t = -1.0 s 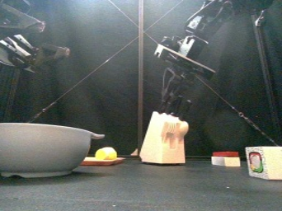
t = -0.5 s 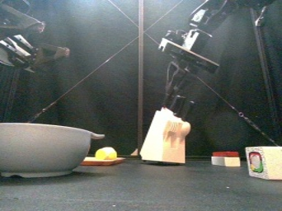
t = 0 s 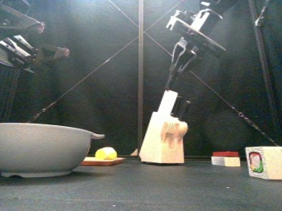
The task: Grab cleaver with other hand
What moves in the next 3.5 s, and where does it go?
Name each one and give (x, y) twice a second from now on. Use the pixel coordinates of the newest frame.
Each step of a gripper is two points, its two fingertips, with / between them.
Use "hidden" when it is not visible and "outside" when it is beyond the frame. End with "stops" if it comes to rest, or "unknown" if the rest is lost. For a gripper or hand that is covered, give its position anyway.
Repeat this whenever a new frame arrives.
cleaver with black handle: (167, 102) (165, 84) (150, 57) (139, 38) (132, 29) (127, 26) (121, 24) (118, 22)
robot's left gripper: (65, 48)/(37, 24) (66, 49)/(39, 25) (74, 49)/(54, 25) (91, 46)/(81, 29) (87, 44)/(77, 24) (91, 42)/(81, 22) (95, 36)/(86, 18) (92, 30)/(89, 24)
robot's right gripper: (173, 68)/(177, 70) (179, 46)/(182, 49) (174, 25)/(175, 29) (170, 6)/(170, 12) outside/(166, 4) (160, 0)/(160, 6) (156, 0)/(157, 6) (155, 1)/(156, 7)

